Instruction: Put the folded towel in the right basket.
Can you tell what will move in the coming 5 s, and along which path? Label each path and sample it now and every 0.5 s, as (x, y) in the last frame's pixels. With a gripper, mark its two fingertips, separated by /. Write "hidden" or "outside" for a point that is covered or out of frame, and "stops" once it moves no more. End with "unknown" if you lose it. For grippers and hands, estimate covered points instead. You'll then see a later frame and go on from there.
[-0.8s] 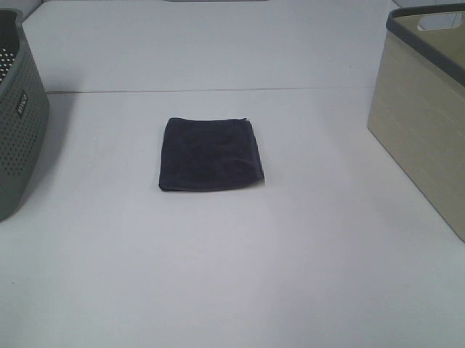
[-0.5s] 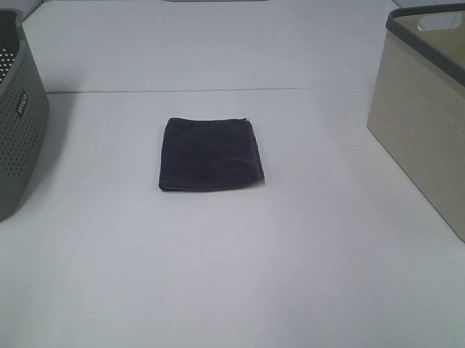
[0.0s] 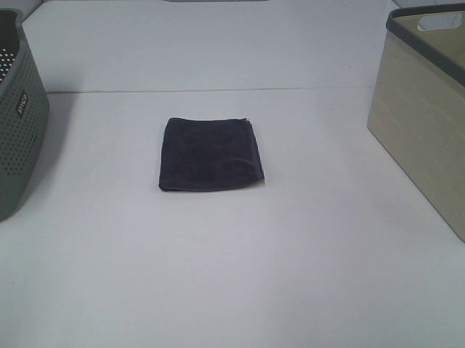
black robot gripper: outside outside outside outside outside outside outside outside outside (234, 107)/(280, 123) (234, 132)/(277, 148)

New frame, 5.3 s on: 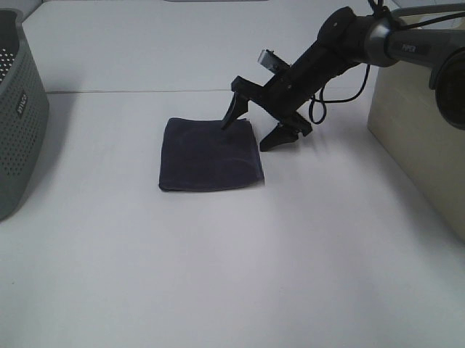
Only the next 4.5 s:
dark folded towel: (211, 154) (168, 160) (186, 165) (332, 99) (458, 43) hidden hidden hidden hidden hidden
black robot gripper: (223, 128)/(262, 150) (184, 153)/(189, 154) (194, 142)/(198, 144) outside outside outside outside outside outside outside

